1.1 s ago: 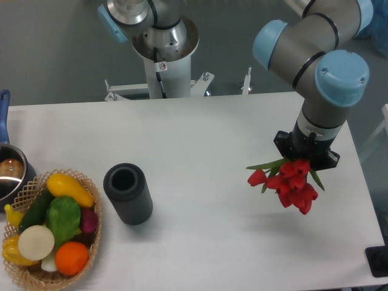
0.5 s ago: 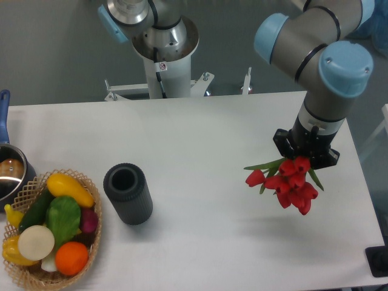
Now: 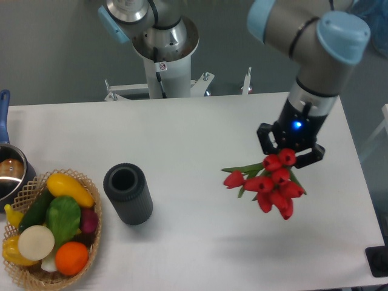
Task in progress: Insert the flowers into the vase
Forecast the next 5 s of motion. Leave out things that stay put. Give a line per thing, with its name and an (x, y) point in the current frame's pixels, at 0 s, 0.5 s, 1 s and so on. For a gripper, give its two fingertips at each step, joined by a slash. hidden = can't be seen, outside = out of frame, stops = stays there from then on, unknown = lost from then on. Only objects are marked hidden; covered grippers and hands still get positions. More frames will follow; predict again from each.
red tulip bouquet: (269, 183) (214, 171) (177, 146) (136, 135) (122, 142) (122, 149) (122, 157) (121, 164) (118, 175) (115, 181) (114, 177)
gripper: (276, 171)/(275, 171) (207, 172)/(207, 171) (181, 150)/(180, 149) (133, 145)/(130, 142) (121, 153)/(117, 148) (120, 155)/(116, 150) (123, 164)/(119, 159) (125, 170)/(120, 164) (122, 182)/(117, 175) (120, 189)/(115, 181) (122, 191)/(112, 176)

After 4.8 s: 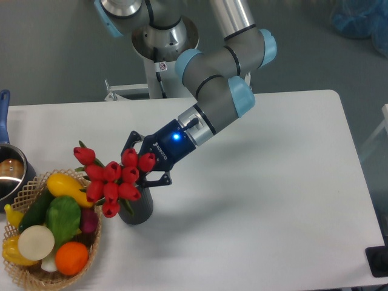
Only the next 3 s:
red tulip bouquet: (114, 181) (113, 170) (111, 161) stops
gripper: (120, 189)/(113, 179) (128, 194)/(112, 170) (141, 193)/(118, 163) (143, 190)/(120, 159) (153, 171)/(127, 143) (205, 150)/(174, 132) (285, 157)/(250, 143)

